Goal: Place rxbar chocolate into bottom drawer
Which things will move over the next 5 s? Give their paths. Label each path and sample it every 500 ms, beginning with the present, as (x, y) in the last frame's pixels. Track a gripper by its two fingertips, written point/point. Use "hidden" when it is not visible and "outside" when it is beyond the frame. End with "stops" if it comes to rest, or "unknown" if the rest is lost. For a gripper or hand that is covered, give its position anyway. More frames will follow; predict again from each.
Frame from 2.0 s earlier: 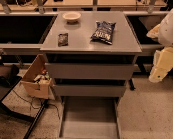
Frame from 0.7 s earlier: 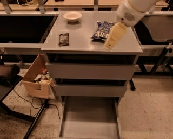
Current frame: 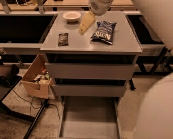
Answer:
black rxbar chocolate bar: (63, 40) (63, 40) (63, 40) (63, 40) (63, 40) (63, 40) (63, 40) (63, 39) (64, 39) (66, 37) (72, 33)
robot gripper with yellow fingers: (81, 33)/(91, 16) (78, 32)/(89, 15) (71, 28)/(84, 12) (59, 32)/(79, 15) (53, 35)/(75, 20) (50, 39)/(72, 26) (47, 43)/(69, 33) (51, 42)/(69, 34) (56, 41)/(68, 35) (61, 39)/(70, 35) (67, 34)/(75, 30)

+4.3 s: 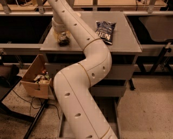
black rxbar chocolate bar: (64, 39) (70, 34) (77, 30) (89, 26) (107, 34) (118, 43) (118, 42) (128, 35) (141, 32) (150, 36) (152, 49)
robot gripper with yellow fingers: (58, 40)/(68, 36) (65, 35)/(73, 32) (72, 30)/(79, 27) (84, 27)/(91, 24) (104, 35)/(110, 33) (115, 42)/(120, 42) (114, 41)/(119, 41) (124, 35)/(130, 34) (136, 32)/(142, 31) (145, 36)/(153, 34) (147, 50)/(156, 47)

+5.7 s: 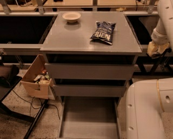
black rxbar chocolate bar: (155, 55) (166, 68) hidden (169, 101) (168, 99) (166, 109) (161, 130) (148, 135) (138, 133) (130, 127) (109, 122)
robot gripper with yellow fingers: (150, 55)/(158, 53) (165, 72)/(170, 70) (172, 87)/(172, 85) (168, 97)/(171, 95) (166, 99)/(169, 97) (164, 110)/(167, 107) (158, 131)/(160, 127) (147, 136)/(148, 132) (137, 134)/(138, 130) (129, 129)/(129, 125) (109, 125)/(108, 120)

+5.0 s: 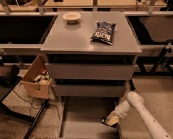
black rxbar chocolate bar: (109, 122) (98, 121) (91, 119) (88, 119) (86, 119) (84, 119) (84, 119) (86, 124) stops
robot gripper with yellow fingers: (109, 125)/(108, 120) (97, 123)/(97, 118) (90, 121)/(90, 116) (87, 121)/(88, 116) (84, 121)/(85, 117) (83, 121)/(84, 117) (83, 121)/(84, 117) (83, 125)/(86, 115) (86, 128)/(88, 117) (98, 135)/(99, 115) (112, 136)/(113, 112)

